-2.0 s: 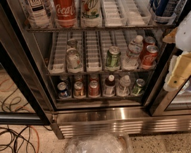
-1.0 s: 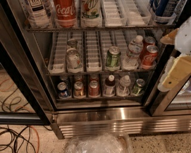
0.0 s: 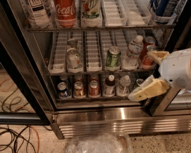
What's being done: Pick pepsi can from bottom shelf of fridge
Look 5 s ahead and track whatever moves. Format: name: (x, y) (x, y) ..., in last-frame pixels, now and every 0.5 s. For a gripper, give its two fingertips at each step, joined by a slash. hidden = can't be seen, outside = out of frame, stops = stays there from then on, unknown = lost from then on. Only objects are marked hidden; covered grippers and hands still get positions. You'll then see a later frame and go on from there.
robot gripper: (129, 98)/(148, 53) (124, 91)/(147, 49) (121, 92)/(145, 51) (116, 95)/(143, 55) (111, 99)/(138, 61) (105, 102)/(132, 69) (99, 105)/(126, 76) (98, 104)/(126, 77) (100, 102)/(130, 83) (101, 102)/(134, 87) (101, 103)/(134, 87)

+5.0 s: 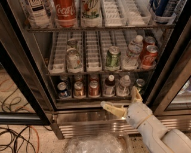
robot gripper: (101, 103)/(134, 87) (96, 111)/(128, 93) (94, 114)/(126, 97) (93, 114)/(124, 96) (88, 113)/(119, 95) (83, 111)/(112, 94) (77, 108)/(105, 93) (75, 111)/(102, 94) (72, 114)/(99, 94) (69, 117)/(95, 96) (67, 119)/(92, 97)

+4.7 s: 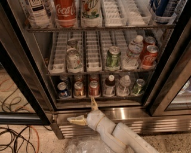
robot gripper: (68, 119)/(92, 97) (67, 118)/(92, 97) (64, 118)/(90, 97) (60, 116)/(87, 97) (57, 113)/(85, 96) (56, 111)/(84, 95) (55, 113)/(83, 95) (53, 114)/(81, 95) (53, 114)/(81, 95) (53, 114)/(81, 95) (55, 110)/(79, 95)

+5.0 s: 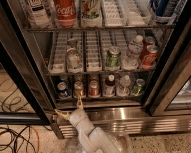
robot gripper: (55, 110)/(79, 95) (61, 104)/(73, 97) (60, 104)/(73, 97) (57, 107)/(77, 95) (58, 107)/(76, 95) (60, 104)/(73, 96) (58, 104)/(74, 95) (57, 105)/(75, 94) (58, 101)/(74, 92) (57, 97)/(72, 89) (53, 93)/(70, 84)

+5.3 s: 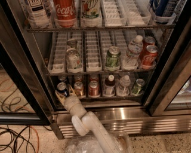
blue pepsi can: (63, 90) (63, 90) (63, 90) (63, 90) (62, 89) (61, 88) (61, 88) (61, 90) (63, 93) (65, 97) (66, 101)
robot gripper: (56, 91)/(68, 85) (56, 91)/(68, 85) (56, 90)/(68, 85) (56, 90)/(68, 85) (55, 89)/(67, 84) (54, 89)/(67, 83) (53, 89)/(66, 82) (53, 91)/(66, 84) (55, 95)/(68, 86) (57, 100)/(70, 91) (58, 105)/(71, 95)

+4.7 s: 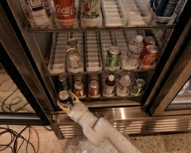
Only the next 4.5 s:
blue pepsi can: (66, 99) (66, 102) (66, 108) (67, 111) (69, 115) (70, 117) (70, 119) (70, 121) (68, 123) (67, 124)
second blue pepsi can: (64, 83) (64, 83) (64, 84) (64, 84) (64, 85) (64, 85) (64, 85) stops
robot gripper: (58, 102)/(70, 92) (59, 107)/(71, 96) (59, 113)/(71, 100) (59, 117)/(72, 103) (60, 121)/(74, 106) (61, 124)/(75, 108) (60, 127)/(74, 110) (59, 129)/(75, 112) (57, 131)/(73, 114) (56, 133)/(72, 115)

